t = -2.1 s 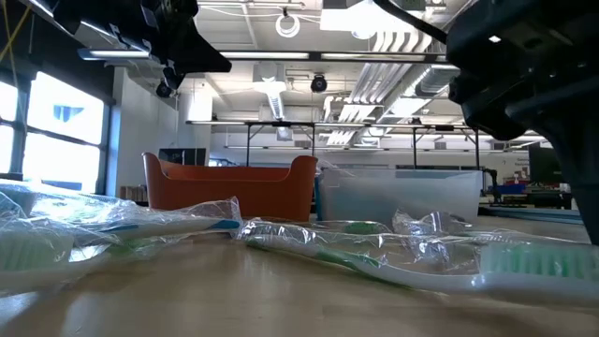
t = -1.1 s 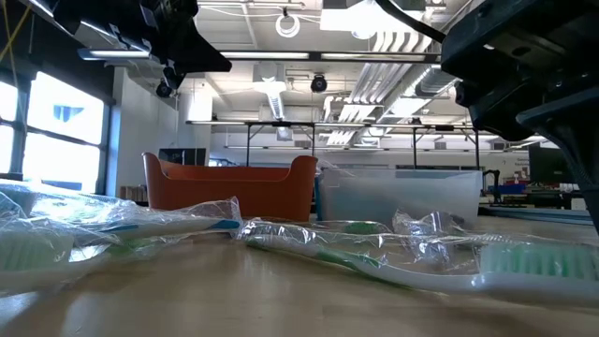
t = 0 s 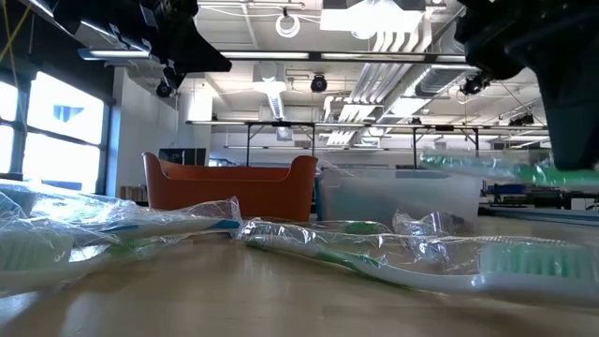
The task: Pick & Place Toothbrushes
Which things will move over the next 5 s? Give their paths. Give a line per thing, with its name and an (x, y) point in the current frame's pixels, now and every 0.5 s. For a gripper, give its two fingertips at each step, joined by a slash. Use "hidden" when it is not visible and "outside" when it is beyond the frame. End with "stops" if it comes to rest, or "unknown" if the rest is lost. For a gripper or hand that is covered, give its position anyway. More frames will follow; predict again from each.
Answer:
wrapped green toothbrush: (548, 174) (510, 99) (412, 84) (392, 106) (373, 129) (353, 151) (357, 159) (360, 168) hidden hidden hidden
robot's right gripper: (568, 172)/(568, 172) (486, 91)/(486, 92) (410, 79)/(410, 79) (387, 110)/(387, 110) (372, 120)/(372, 120) (364, 150)/(364, 150) (370, 160)/(370, 160) (369, 160)/(369, 160) (368, 157)/(373, 158) (351, 99)/(355, 105) (313, 44)/(314, 53)

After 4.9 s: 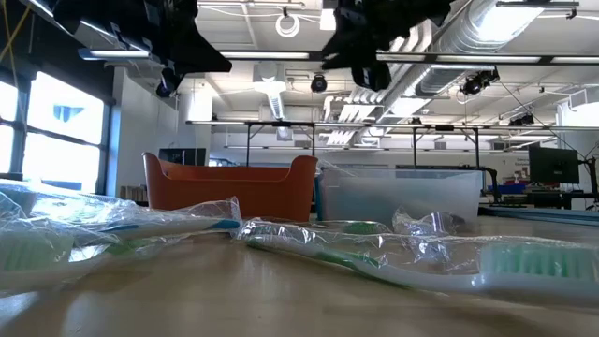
wrapped blue toothbrush: (423, 238) (423, 238) (423, 238) (423, 238) (423, 238) (423, 238) (423, 238) (424, 238) (425, 240) (434, 233) (477, 189)
robot's left gripper: (232, 66)/(232, 66) (231, 63)/(231, 63) (231, 63)/(231, 63) (228, 68)/(228, 68) (227, 71)/(227, 71) (226, 73)/(226, 73) (226, 73)/(226, 73) (226, 73)/(226, 73) (224, 77)/(224, 77) stops
robot's right gripper: (321, 57)/(323, 65) (292, 15)/(296, 25) outside outside outside (356, 18)/(356, 18) (388, 114)/(388, 114) (413, 140)/(430, 144) (406, 216)/(447, 223) (419, 266)/(454, 271) (467, 272)/(471, 272)

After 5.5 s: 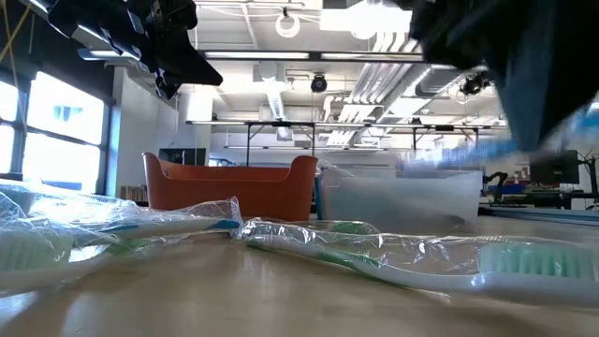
wrapped blue toothbrush: (519, 145) (402, 21) (366, 40) (339, 41) (311, 43) (296, 35) (293, 30) (291, 26) (290, 29) (290, 34) (289, 36)
robot's left gripper: (222, 80)/(222, 80) (223, 78)/(223, 78) (236, 58)/(236, 58) (254, 31)/(254, 31) (261, 46)/(261, 46) (260, 52)/(260, 43) (260, 38)/(260, 24) (272, 27)/(272, 14) (282, 18)/(281, 3) (284, 22)/(283, 8) (283, 16)/(283, 14)
robot's right gripper: (529, 160)/(530, 160) (412, 31)/(413, 32) (373, 52)/(373, 53) (325, 59)/(326, 60) (310, 56)/(310, 57) (303, 48)/(304, 49) (297, 39)/(297, 39) (296, 37)/(296, 37) (296, 37)/(297, 38) (293, 47)/(293, 48) (293, 49)/(293, 49)

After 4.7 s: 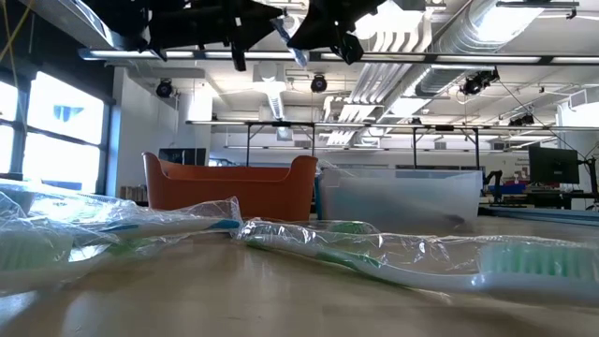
wrapped blue toothbrush: (289, 36) (288, 37) (287, 43) (283, 53) (268, 82) (256, 112) (254, 143) (247, 156) hidden hidden hidden
robot's left gripper: (284, 20)/(283, 11) (283, 17)/(283, 13) (284, 21)/(284, 18) (285, 31)/(285, 29) (274, 64)/(274, 63) (270, 98)/(271, 97) (268, 136)/(269, 135) (261, 151)/(261, 150) (259, 152)/(263, 148) (270, 144)/(274, 138) (273, 143)/(278, 136)
robot's right gripper: (292, 48)/(293, 49) (293, 49)/(293, 49) (289, 40)/(295, 52) (352, 4)/(355, 25) (383, 9)/(388, 22) (381, 27)/(388, 38) (373, 46)/(380, 55) (369, 59)/(376, 67) stops

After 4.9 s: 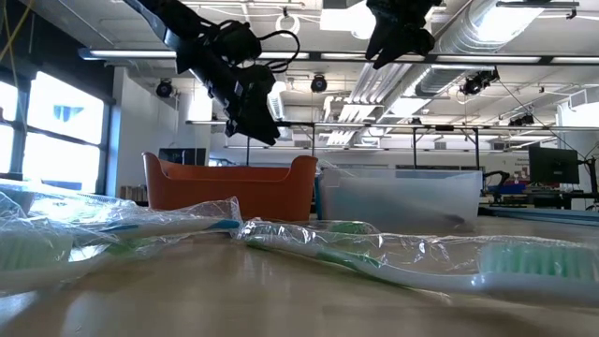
robot's left gripper: (273, 142)/(278, 136) (274, 119)/(277, 112) (254, 50)/(254, 50) outside outside (176, 7)/(176, 7) (175, 9)/(175, 9) (175, 9)/(175, 9) (174, 13)/(174, 13) (174, 13)/(174, 13) (170, 19)/(170, 19)
robot's right gripper: (369, 60)/(376, 68) (369, 59)/(376, 68) (368, 58)/(375, 67) (350, 34)/(356, 46) outside/(329, 15) outside (279, 20)/(295, 48) (287, 89)/(304, 106) (287, 153)/(305, 161) (294, 201)/(312, 204) (300, 233)/(318, 232)

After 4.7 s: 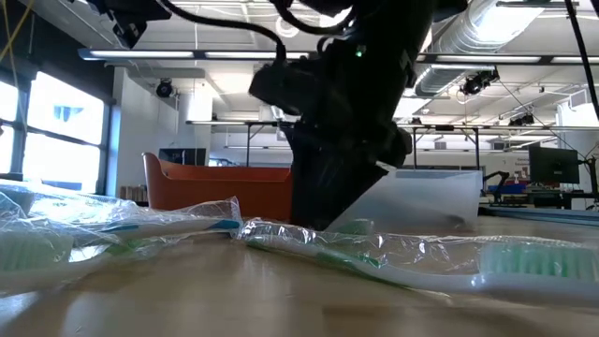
wrapped green toothbrush: (296, 231) (293, 230) (301, 224) (295, 185) (304, 110) (332, 48) (365, 73) (357, 98) (363, 123) (385, 158) (390, 172)
robot's left gripper: (173, 15)/(173, 15) (170, 20)/(170, 20) (170, 20)/(170, 20) (170, 21)/(170, 21) (170, 21)/(170, 21) (170, 21)/(170, 21) (170, 21)/(170, 21) (172, 24)/(172, 24) (173, 26)/(173, 26) (174, 30)/(174, 30) (175, 32)/(175, 32)
robot's right gripper: (300, 228)/(318, 227) (304, 234)/(318, 234) (336, 246)/(336, 246) (325, 179)/(325, 179) (320, 95)/(320, 95) (346, 30)/(346, 30) (379, 69)/(379, 69) (379, 90)/(379, 90) (379, 108)/(379, 108) (417, 149)/(417, 149) (408, 158)/(408, 158)

